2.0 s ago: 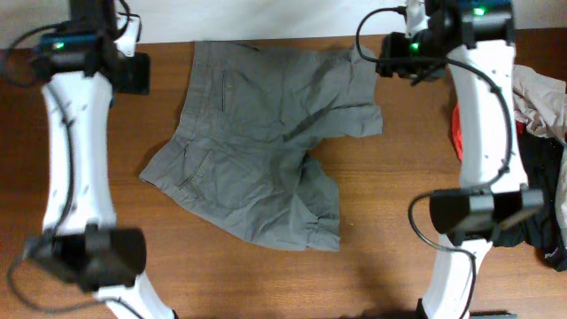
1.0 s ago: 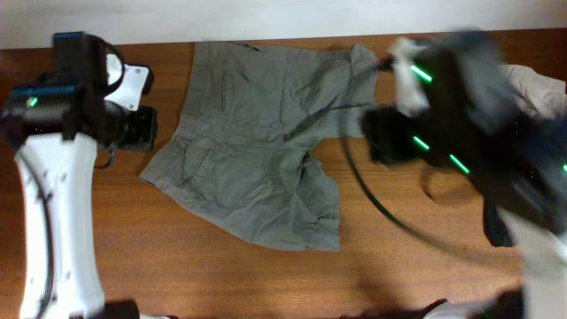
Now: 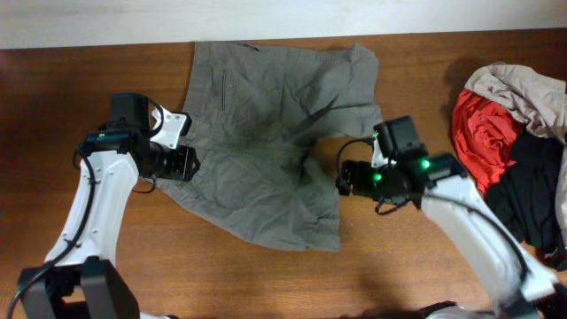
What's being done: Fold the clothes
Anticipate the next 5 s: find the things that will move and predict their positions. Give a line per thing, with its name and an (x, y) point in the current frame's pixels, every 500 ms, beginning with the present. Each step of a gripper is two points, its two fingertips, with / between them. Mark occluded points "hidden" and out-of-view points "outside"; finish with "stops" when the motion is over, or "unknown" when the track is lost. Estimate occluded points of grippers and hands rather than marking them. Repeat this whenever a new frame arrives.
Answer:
grey shorts: (264, 140) (264, 140) (264, 140) (284, 148) (304, 156) stops
robot's right gripper: (338, 183)/(375, 191) (321, 180)/(349, 189) (313, 181)/(337, 186) (349, 188)/(349, 188) (384, 173)/(389, 174) (410, 187)/(422, 192) (376, 208)/(412, 221) (367, 225)/(397, 238) (362, 239)/(366, 240) (373, 172)/(378, 174) (333, 219)/(374, 219)

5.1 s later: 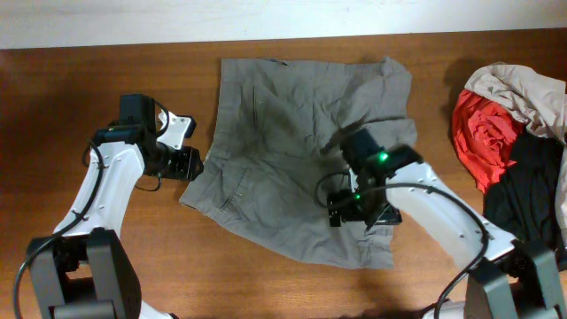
grey shorts: (304, 158) (311, 157) (321, 140) (322, 140) (322, 140) (322, 140) (308, 133) (306, 129) (305, 125) (304, 121) (304, 121)
robot's left gripper: (182, 166)/(201, 168) (182, 165)/(201, 167) (183, 165)/(202, 167) (203, 182)/(221, 184) (229, 213)/(245, 217) (239, 203)/(239, 203) (207, 129)/(207, 129) (202, 126)/(202, 126) (198, 127)/(198, 127) (191, 129)/(191, 129) (191, 127)/(191, 127)
robot's right gripper: (334, 223)/(374, 221) (358, 219)/(358, 219) (371, 150)/(388, 151) (365, 165)/(394, 165) (364, 166)/(394, 166) (366, 170)/(396, 171) (368, 184)/(398, 187) (345, 234)/(376, 231) (358, 241)/(359, 241) (399, 156)/(399, 156) (386, 142)/(401, 145)

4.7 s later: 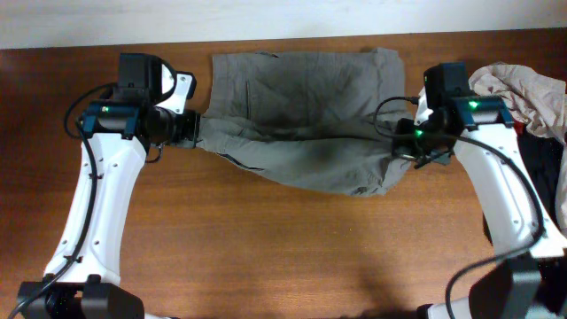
grey shorts: (305, 120) (303, 121) (305, 124) (302, 128) (299, 131) (297, 135) (296, 131) (295, 128) (295, 128) (296, 130) (296, 123)
robot's left gripper: (191, 128)/(191, 128) (191, 127)/(191, 127) (186, 127)/(186, 127) (180, 111)/(180, 111) (184, 111)/(184, 111) (181, 112)/(181, 112) (181, 117)/(181, 117) (181, 120)/(181, 120) stops
robot's right gripper: (402, 151)/(402, 151) (382, 150)/(402, 154) (389, 179)/(410, 184) (379, 184)/(400, 189) (343, 202)/(365, 202) (336, 252)/(348, 251) (351, 194)/(370, 196) (357, 192)/(376, 196) (346, 213)/(368, 213) (345, 223)/(359, 223) (364, 212)/(365, 212)

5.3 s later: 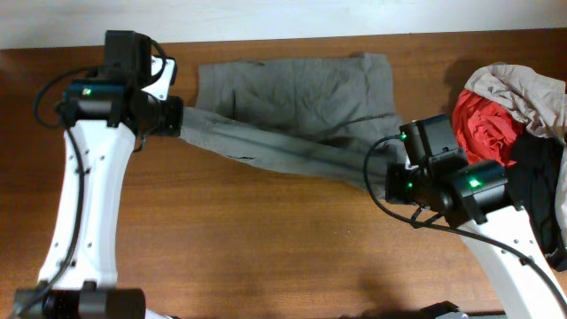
grey shorts: (297, 120) (281, 135) (286, 132) (286, 132) (279, 165) (271, 208) (259, 196) (260, 145) (259, 134) stops
robot's left gripper: (168, 118)/(168, 118) (144, 99)/(144, 99) (149, 84)/(149, 84) (150, 97)/(150, 97) (119, 71)/(119, 71) (86, 136)/(86, 136) (89, 112)/(89, 112) (160, 31)/(160, 31) (180, 32)/(185, 33) (132, 51)/(159, 55) (83, 49)/(109, 51)
robot's right gripper: (402, 183)/(402, 183) (404, 157)/(404, 157) (430, 118)/(430, 118) (425, 131)/(425, 131) (460, 119)/(460, 119) (516, 147)/(517, 147) (495, 147)/(495, 147) (396, 83)/(396, 83) (375, 58)/(377, 58) (391, 68)/(416, 71) (421, 80)/(456, 83)

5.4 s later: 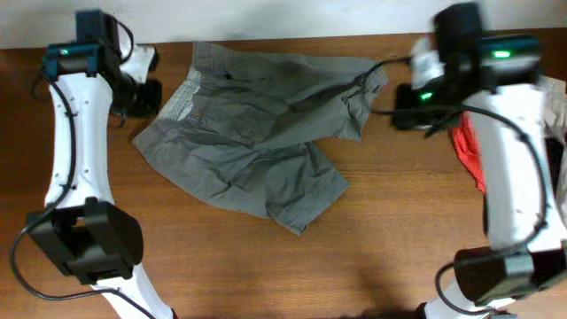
grey shorts: (259, 132) (259, 132) (259, 132) (262, 132) (272, 130) (282, 127) (286, 127) (285, 129) (285, 131) (289, 131) (295, 131)
robot's left gripper: (155, 109)/(156, 109) (141, 146)/(149, 146) (148, 161)/(160, 160) (150, 157)/(162, 156) (150, 156)/(162, 156) (148, 157)/(170, 155) (156, 153)/(176, 154) (162, 153)/(171, 153) (163, 152)/(171, 153) (168, 153)/(168, 153) (168, 152)/(168, 152)
robot's right gripper: (388, 125)/(404, 125) (329, 192)/(357, 186) (323, 192)/(351, 184) (341, 193)/(341, 193) (379, 160)/(380, 160) (370, 164)/(387, 163) (355, 176)/(379, 175) (340, 215)/(366, 218) (344, 213)/(345, 213) (378, 180)/(383, 181) (373, 143)/(395, 145)

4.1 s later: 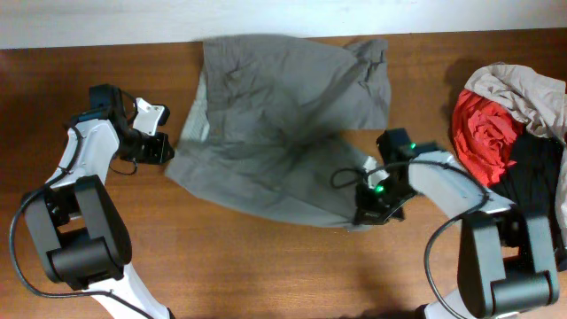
grey shorts: (284, 131) (290, 131) (296, 131) (299, 137) (299, 137) (299, 137) (299, 137) (301, 138) (299, 137) (290, 133) (284, 132)
robot's left gripper: (164, 152)/(171, 153) (168, 153)/(168, 153) (169, 152)/(169, 152) (167, 151)/(179, 152) (179, 154)/(193, 155) (213, 154)/(226, 160) (213, 135)/(229, 143) (224, 134)/(239, 140) (233, 129)/(233, 129) (207, 93)/(207, 93) (199, 113)/(199, 113)
robot's right gripper: (355, 222)/(355, 222) (377, 174)/(384, 174) (372, 146)/(408, 150) (375, 183)/(412, 189) (369, 173)/(394, 178) (371, 189)/(400, 195) (371, 186)/(400, 193) (370, 185)/(400, 192) (370, 185)/(400, 192) (370, 185)/(400, 192) (370, 193)/(403, 201)

